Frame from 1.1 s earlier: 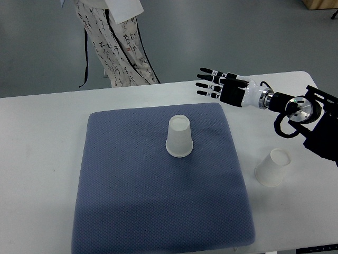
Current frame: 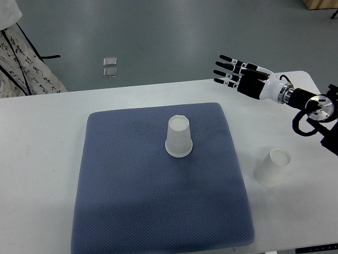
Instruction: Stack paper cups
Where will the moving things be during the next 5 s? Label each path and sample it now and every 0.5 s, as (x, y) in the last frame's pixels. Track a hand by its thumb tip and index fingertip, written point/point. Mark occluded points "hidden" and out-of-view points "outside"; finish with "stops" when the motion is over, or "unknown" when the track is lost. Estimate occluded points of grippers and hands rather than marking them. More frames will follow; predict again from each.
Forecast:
white paper cup: (272, 168) (272, 168) (272, 168) (272, 168) (272, 168) (272, 168) (272, 168) (272, 168) (273, 167) (251, 137) (219, 99)
five-fingered robot hand: (240, 71)/(220, 56) (260, 83)/(239, 62) (280, 95)/(259, 68) (300, 107)/(279, 74) (297, 146)/(266, 114) (297, 167)/(265, 137) (287, 175)/(258, 149) (286, 173)/(262, 155) (284, 170)/(263, 155) (262, 140)/(240, 126) (232, 100)/(208, 86)

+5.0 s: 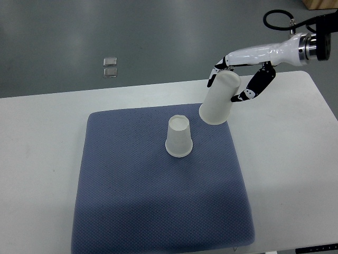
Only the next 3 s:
white paper cup: (219, 98) (187, 102) (184, 114) (180, 126) (178, 133) stops
five-fingered robot hand: (231, 100)/(208, 86) (198, 103)/(175, 90) (195, 107)/(169, 87) (192, 110)/(162, 84) (191, 102)/(168, 70) (201, 75)/(195, 52) (228, 63)/(217, 53)

